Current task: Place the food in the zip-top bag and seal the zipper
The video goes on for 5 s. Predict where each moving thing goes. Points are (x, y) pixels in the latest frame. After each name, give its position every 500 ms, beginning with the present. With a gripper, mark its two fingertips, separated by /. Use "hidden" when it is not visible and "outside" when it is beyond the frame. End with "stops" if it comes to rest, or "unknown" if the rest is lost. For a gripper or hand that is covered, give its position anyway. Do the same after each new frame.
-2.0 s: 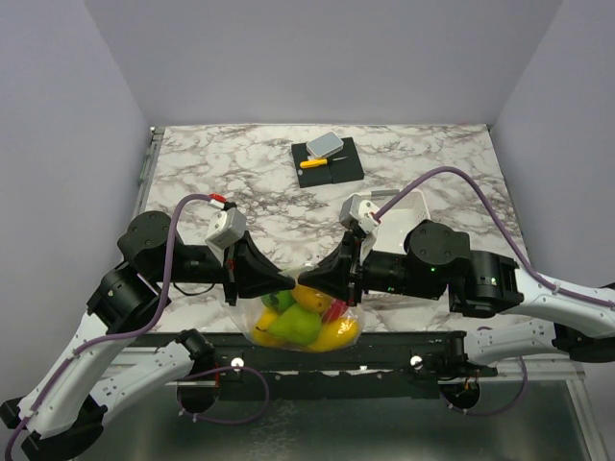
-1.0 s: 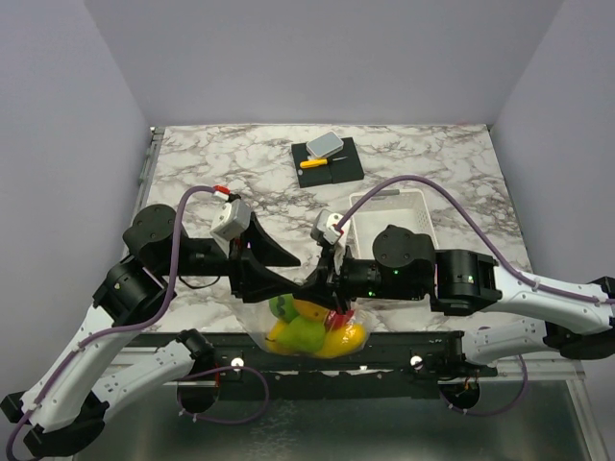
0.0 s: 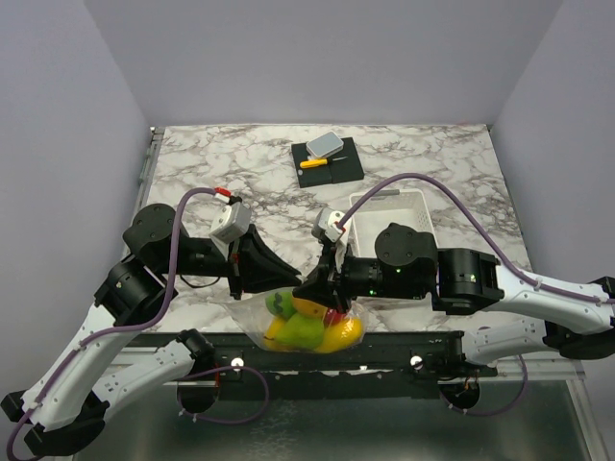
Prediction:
polka-dot zip-top bag of toy fruit: (304, 316) (314, 313) (325, 310) (333, 300) (345, 290) (355, 279) (361, 268) (364, 261) (369, 248) (372, 247) (366, 254)
robot's left gripper: (303, 279)/(303, 279) (303, 279)/(303, 279) (303, 280)/(303, 280) (303, 279)/(303, 279) (302, 278)/(302, 278) (299, 269)/(299, 269) (288, 268)/(288, 268) (279, 269)/(279, 269) (272, 262)/(277, 272) (263, 246)/(281, 274) (264, 239)/(282, 270)
robot's right gripper: (294, 291)/(294, 291) (302, 287)/(302, 287) (318, 274)/(318, 274) (331, 258)/(331, 258) (352, 241)/(352, 241) (363, 227)/(363, 227) (380, 214)/(380, 214) (392, 205)/(392, 205) (392, 205)/(392, 205) (391, 206)/(391, 206) (372, 222)/(372, 222)

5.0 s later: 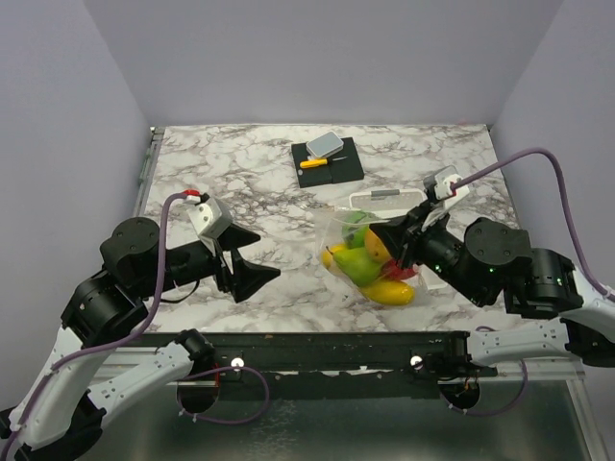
polka-dot zip-top bag of toy fruit: (366, 255) (345, 295) (328, 311) (319, 309) (316, 307) (318, 307) (321, 308) (323, 303) (312, 271) (301, 239) (280, 206)
robot's left gripper: (264, 239)/(282, 270) (279, 234)/(293, 269) (292, 255)/(292, 297) (296, 261)/(296, 303) (297, 277)/(297, 295) (296, 277)/(296, 297) (302, 275)/(302, 299) (303, 287)/(303, 287) (301, 265)/(301, 265) (294, 223)/(294, 223) (267, 187)/(267, 187)
robot's right gripper: (372, 221)/(372, 221) (337, 254)/(337, 254) (315, 281)/(315, 281) (304, 276)/(304, 276) (305, 274)/(305, 274) (305, 273)/(305, 273) (303, 272)/(303, 272) (302, 270)/(302, 270) (328, 257)/(337, 244) (362, 248)/(379, 236) (360, 255)/(388, 242)

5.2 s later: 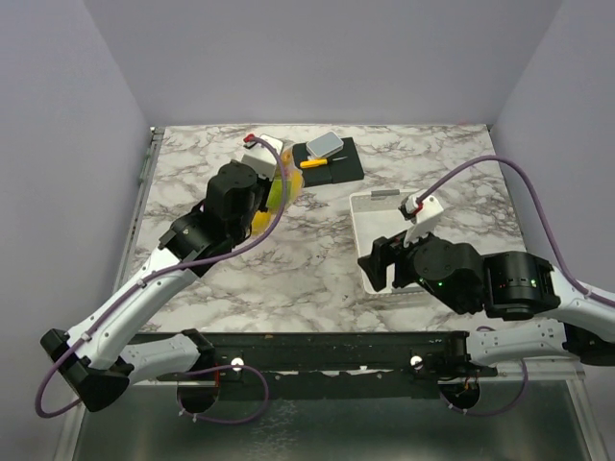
polka-dot zip-top bag of toy fruit: (273, 192) (254, 182) (267, 200) (283, 220) (283, 235) (277, 236) (275, 234) (281, 245) (283, 242) (297, 237) (300, 237)
robot's left gripper: (259, 174)/(259, 174) (260, 172)/(260, 172) (276, 193)/(276, 193) (307, 221)/(307, 221) (309, 253)/(309, 253) (296, 256)/(296, 256) (299, 243)/(313, 249) (278, 212)/(296, 216) (261, 219)/(271, 220) (287, 231)/(296, 233) (287, 222)/(298, 223)
robot's right gripper: (359, 258)/(389, 243) (352, 263)/(383, 247) (368, 264)/(399, 249) (370, 263)/(402, 249) (371, 264)/(402, 249) (365, 266)/(397, 250) stops

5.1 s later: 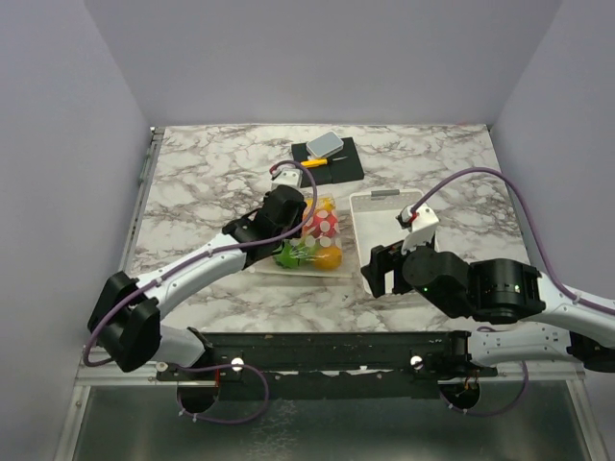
robot's left gripper: (286, 219)/(298, 220) (279, 255)/(290, 256) (288, 238)/(301, 238) (301, 233)/(315, 235) (303, 238)/(316, 240) (298, 204)/(318, 208) (274, 185)/(310, 194) (229, 183)/(265, 184) (225, 210)/(259, 211) (228, 222)/(259, 226) (227, 222)/(258, 227)
robot's right gripper: (363, 267)/(395, 254) (359, 269)/(392, 255) (356, 269)/(389, 255) (355, 271)/(388, 257) (355, 272)/(388, 258) (351, 269)/(384, 254) (349, 234)/(383, 224) (391, 197)/(423, 200) (396, 217)/(428, 216) (407, 232)/(438, 228) (415, 241)/(447, 233)

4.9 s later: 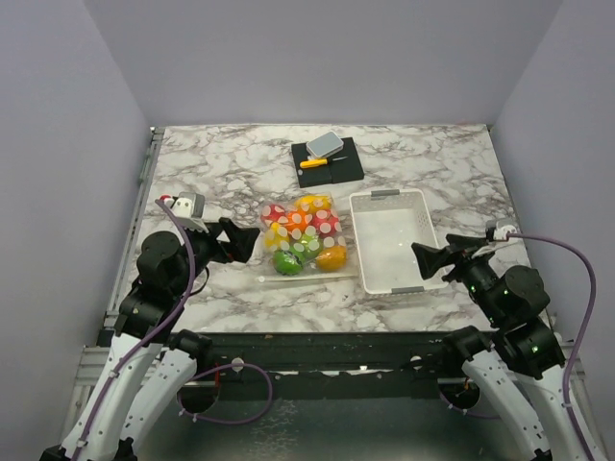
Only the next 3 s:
robot's left gripper: (227, 223)/(258, 228) (234, 224)/(263, 230) (240, 226)/(269, 231) stops
robot's right gripper: (414, 242)/(446, 234) (408, 237)/(438, 227) stops

